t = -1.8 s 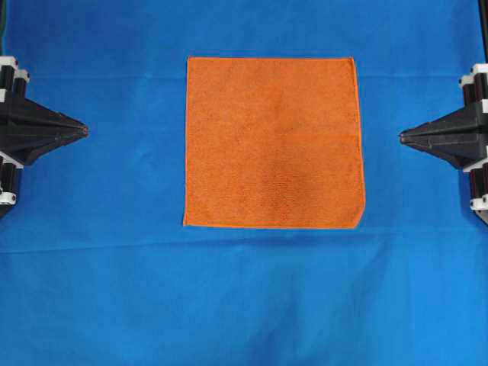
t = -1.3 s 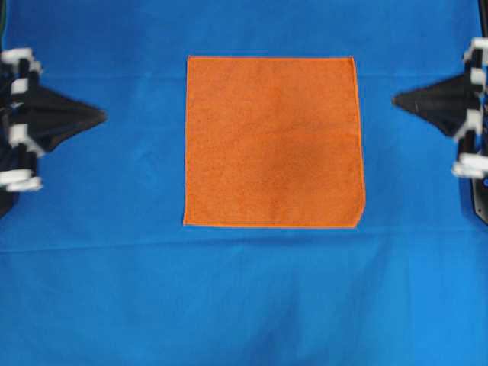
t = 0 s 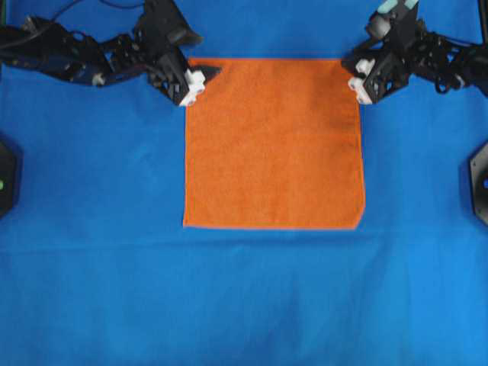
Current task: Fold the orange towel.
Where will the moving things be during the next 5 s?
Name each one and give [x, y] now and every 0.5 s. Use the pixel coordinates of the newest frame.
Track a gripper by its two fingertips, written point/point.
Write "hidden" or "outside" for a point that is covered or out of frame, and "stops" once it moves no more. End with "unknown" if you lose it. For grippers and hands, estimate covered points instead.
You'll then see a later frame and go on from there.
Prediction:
orange towel: [273, 143] [273, 142] [274, 139] [274, 136] [275, 152] [275, 173] [274, 180] [273, 182] [271, 183] [272, 181] [272, 173]
robot's left gripper: [202, 35]/[223, 71] [213, 61]/[214, 63] [214, 62]/[215, 64] [212, 50]/[213, 52] [203, 91]/[204, 94] [212, 176]/[211, 179] [209, 199]/[208, 202] [210, 187]/[206, 212] [200, 153]/[196, 200] [206, 137]/[206, 179] [203, 126]/[206, 164]
robot's right gripper: [338, 67]/[360, 43] [345, 60]/[353, 51] [345, 53]/[353, 44] [349, 48]/[358, 38] [349, 91]/[356, 80] [362, 163]/[366, 151] [362, 188]/[364, 175] [350, 204]/[356, 171] [354, 185]/[362, 145] [349, 159]/[363, 123] [346, 153]/[361, 120]

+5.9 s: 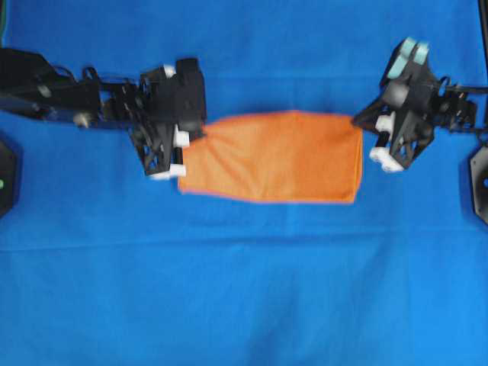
orange towel: [273, 158] [283, 153] [293, 147] [302, 139] [309, 129] [342, 131] [342, 137] [308, 141] [277, 145] [269, 147] [262, 149]
robot's left gripper: [206, 131]/[206, 137] [204, 118]/[204, 124] [219, 149]/[219, 155] [282, 184]/[282, 190] [324, 190]/[323, 196] [366, 193]/[366, 199] [353, 211]/[353, 216] [273, 216]/[273, 221] [268, 207]/[270, 234] [258, 185]/[262, 233] [190, 132]/[191, 184]
robot's right gripper: [350, 129]/[356, 116] [367, 130]/[371, 115] [358, 105]/[364, 91] [317, 45]/[325, 31] [285, 29]/[291, 14] [321, 35]/[328, 21] [319, 48]/[325, 34] [252, 55]/[257, 40] [250, 59]/[256, 37] [251, 75]/[262, 29] [295, 95]/[307, 47]

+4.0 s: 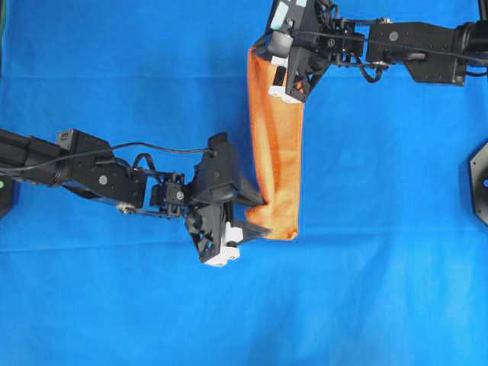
orange towel: [277, 145] [269, 147] [262, 149] [257, 150] [257, 150] [257, 150] [257, 150] [257, 150] [256, 148] [259, 144] [262, 144]
robot's left gripper: [268, 207]/[271, 234] [258, 185]/[261, 233] [188, 130]/[190, 182] [147, 112]/[151, 161] [147, 110]/[151, 161] [193, 74]/[202, 124] [225, 52]/[240, 92] [221, 48]/[235, 80] [229, 67]/[231, 71] [232, 58]/[233, 62] [228, 65]/[229, 68]
robot's right gripper: [250, 59]/[256, 37] [251, 75]/[262, 29] [296, 95]/[308, 47] [331, 126]/[339, 78] [331, 126]/[339, 79] [306, 92]/[321, 50] [288, 79]/[306, 44] [290, 86]/[307, 55] [293, 81]/[299, 69] [296, 63]/[302, 50] [296, 64]/[302, 51]

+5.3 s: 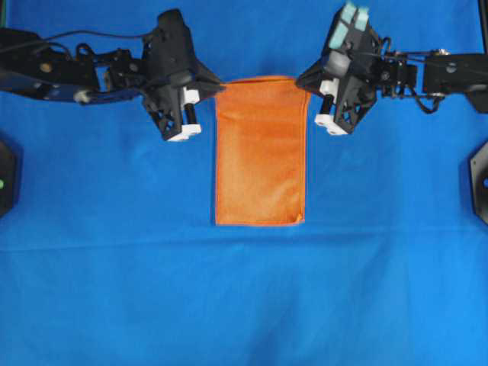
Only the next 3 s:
orange towel: [261, 151] [260, 172] [259, 179] stops
robot's left gripper: [223, 85]/[224, 89] [221, 136]/[221, 140] [220, 194]/[220, 198] [220, 194]/[220, 206] [208, 177]/[206, 218] [142, 142]/[136, 191] [76, 122]/[73, 171]
robot's right gripper: [295, 88]/[301, 74] [301, 141]/[305, 126] [298, 196]/[301, 182] [296, 201]/[300, 184] [294, 210]/[300, 168] [345, 173]/[352, 122] [402, 166]/[406, 116]

